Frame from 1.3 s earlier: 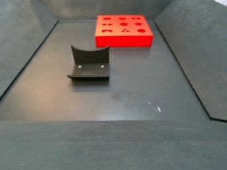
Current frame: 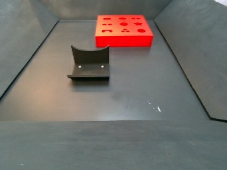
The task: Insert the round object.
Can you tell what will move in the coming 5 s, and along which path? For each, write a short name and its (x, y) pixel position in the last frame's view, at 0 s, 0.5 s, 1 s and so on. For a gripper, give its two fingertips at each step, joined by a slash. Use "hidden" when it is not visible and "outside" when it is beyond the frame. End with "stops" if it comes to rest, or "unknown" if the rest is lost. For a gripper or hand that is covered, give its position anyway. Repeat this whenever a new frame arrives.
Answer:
green cylinder peg: hidden hidden hidden (125, 1) (125, 4) (124, 9) (123, 10) (123, 11) (124, 12) (124, 12) (124, 13)
robot gripper: outside outside outside outside (122, 1)/(129, 2) (120, 3)/(127, 5) (119, 4)/(127, 6) (120, 4)/(127, 7) (120, 6)/(127, 8) (120, 7)/(128, 9) (120, 9)/(127, 11)

